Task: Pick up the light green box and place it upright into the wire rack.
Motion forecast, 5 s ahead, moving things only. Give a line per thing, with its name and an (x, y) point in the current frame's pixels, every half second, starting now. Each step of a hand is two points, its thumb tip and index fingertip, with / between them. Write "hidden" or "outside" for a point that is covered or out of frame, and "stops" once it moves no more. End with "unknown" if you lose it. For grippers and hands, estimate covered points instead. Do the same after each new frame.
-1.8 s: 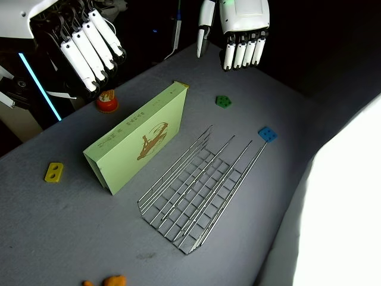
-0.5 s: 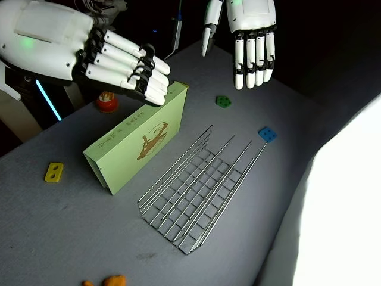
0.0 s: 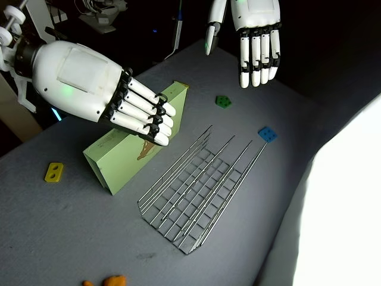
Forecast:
light green box: (138, 137) (138, 137) (138, 137) (138, 137) (138, 137) (138, 137) (138, 137) (136, 136) (131, 134) (133, 131) (136, 115)
left robot hand: (120, 105)/(175, 113) (130, 118)/(185, 132) (131, 116)/(191, 130) (131, 115)/(192, 128) (131, 115)/(192, 127) (131, 116)/(191, 128) (130, 118)/(188, 130) (130, 119)/(180, 130) (131, 120)/(163, 128) (132, 117)/(166, 122) (133, 96)/(176, 97)

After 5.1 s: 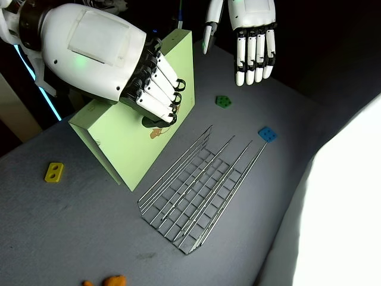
light green box: (137, 111) (147, 129) (159, 143) (175, 149) (184, 153) (186, 162) stops
left robot hand: (133, 91)/(178, 91) (146, 107)/(192, 111) (160, 121)/(205, 127) (176, 131)/(216, 136) (184, 139)/(221, 146) (185, 150)/(220, 159) (185, 151)/(219, 160) (185, 151)/(218, 160) (185, 150)/(218, 159) stops

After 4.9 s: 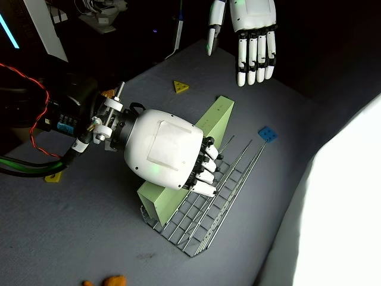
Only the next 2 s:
light green box: (186, 161) (190, 162) (194, 163) stops
left robot hand: (185, 150)/(218, 158) (181, 150)/(227, 153) (178, 151)/(236, 149) (164, 159)/(212, 141) (142, 174)/(153, 130)
right robot hand: (209, 55)/(240, 86) (210, 55)/(241, 85) (211, 55)/(242, 84) (210, 55)/(237, 81) (207, 55)/(226, 74)

